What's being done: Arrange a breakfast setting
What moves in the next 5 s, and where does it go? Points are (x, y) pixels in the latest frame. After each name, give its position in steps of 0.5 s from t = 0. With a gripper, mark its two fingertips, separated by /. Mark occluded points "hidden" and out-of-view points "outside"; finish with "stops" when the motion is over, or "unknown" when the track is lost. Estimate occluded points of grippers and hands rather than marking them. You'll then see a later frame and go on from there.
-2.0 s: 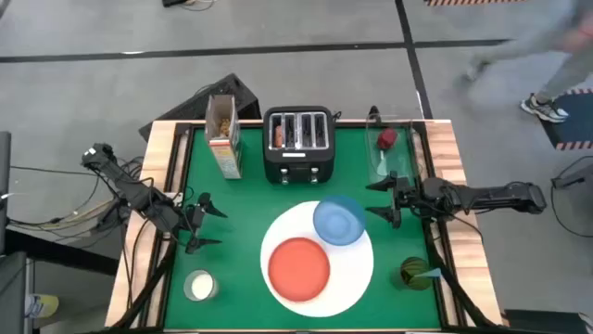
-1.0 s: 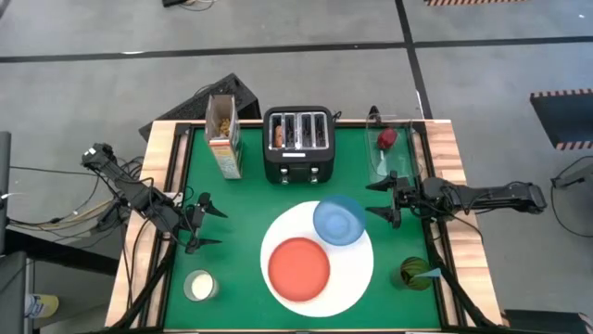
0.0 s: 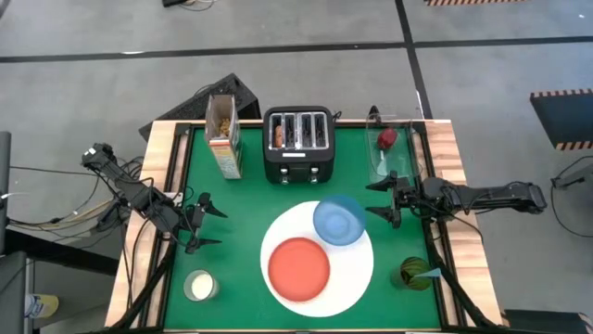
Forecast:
robot's left gripper: (227, 219)/(222, 242) (227, 219)/(222, 242) (227, 219)/(223, 241) (227, 214)/(225, 235) (227, 215)/(225, 237) (227, 213)/(228, 230) (227, 206)/(231, 221) (226, 188)/(234, 201) (228, 178)/(243, 188) (221, 175)/(242, 179) (219, 170)/(242, 174)

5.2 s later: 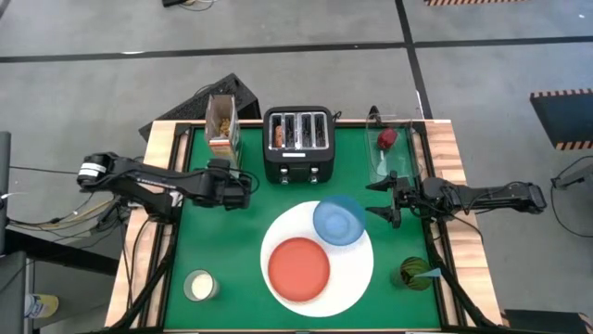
panda cereal box: (224, 137) (224, 137) (224, 137) (223, 136) (225, 131) (225, 127) (225, 126) (231, 127) (232, 126) (228, 125) (225, 126)
robot's left gripper: (219, 169)/(242, 172) (217, 164)/(241, 166) (218, 163)/(240, 163) (218, 161)/(239, 160) (220, 156)/(242, 159) (226, 155)/(240, 157) (228, 156)/(239, 157) (234, 157)/(244, 159) (230, 157)/(240, 160) (220, 157)/(231, 161) (216, 158)/(227, 161)

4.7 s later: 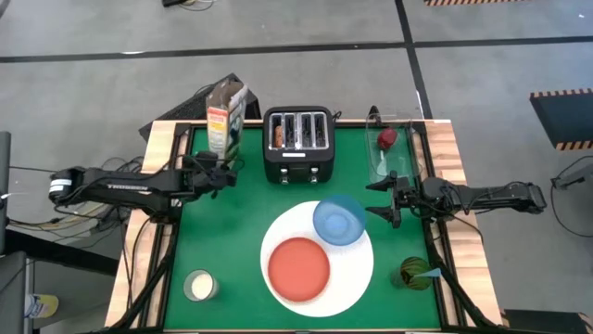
panda cereal box: (226, 124) (224, 128) (223, 131) (223, 133) (228, 131) (228, 128) (231, 128) (224, 123) (217, 117) (212, 111) (208, 104)
robot's left gripper: (216, 155)/(227, 159) (217, 158)/(228, 161) (223, 159)/(235, 162) (219, 157)/(236, 161) (227, 155)/(243, 160) (229, 153)/(240, 156) (230, 153)/(240, 156) (230, 152)/(239, 156) (218, 148)/(228, 152) (211, 130)/(221, 136) (211, 130)/(218, 140)

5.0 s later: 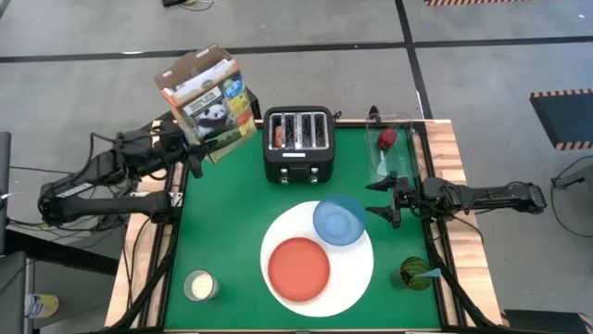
panda cereal box: (208, 104) (233, 114) (259, 137) (283, 186) (296, 202) (299, 205) (302, 208) (303, 208) (304, 206) (303, 204) (301, 203)
robot's left gripper: (211, 130)/(218, 140) (224, 139)/(228, 150) (236, 159)/(237, 172) (250, 192)/(249, 206) (260, 192)/(258, 206) (258, 197)/(258, 210) (267, 194)/(266, 208) (270, 190)/(269, 204) (271, 186)/(269, 199) (273, 183)/(269, 195) (275, 177)/(269, 188)

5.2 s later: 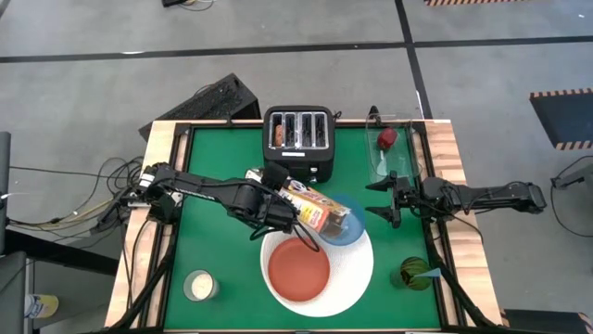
golden cereal puffs: (331, 221) (332, 221) (332, 224) (333, 221) (331, 225) (334, 224) (335, 221) (335, 217) (335, 215) (340, 222) (346, 230)
robot's left gripper: (275, 177)/(269, 188) (274, 181)/(269, 190) (274, 184)/(269, 193) (274, 181)/(269, 191) (278, 184)/(271, 192) (278, 183)/(273, 191) (278, 183)/(273, 192) (273, 179)/(269, 188) (273, 178)/(269, 188) (276, 186)/(272, 196) (280, 189)/(276, 200)

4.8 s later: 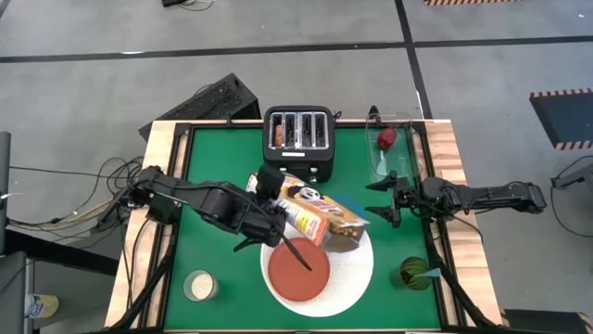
panda cereal box: (307, 211) (310, 209) (309, 190) (305, 176) (303, 171) (302, 171) (301, 169) (300, 172) stops
robot's left gripper: (279, 187)/(275, 198) (281, 183)/(276, 194) (280, 165)/(276, 175) (279, 154)/(274, 163) (278, 152)/(273, 160) (279, 157)/(273, 165) (278, 148)/(272, 155) (278, 152)/(271, 158) stops

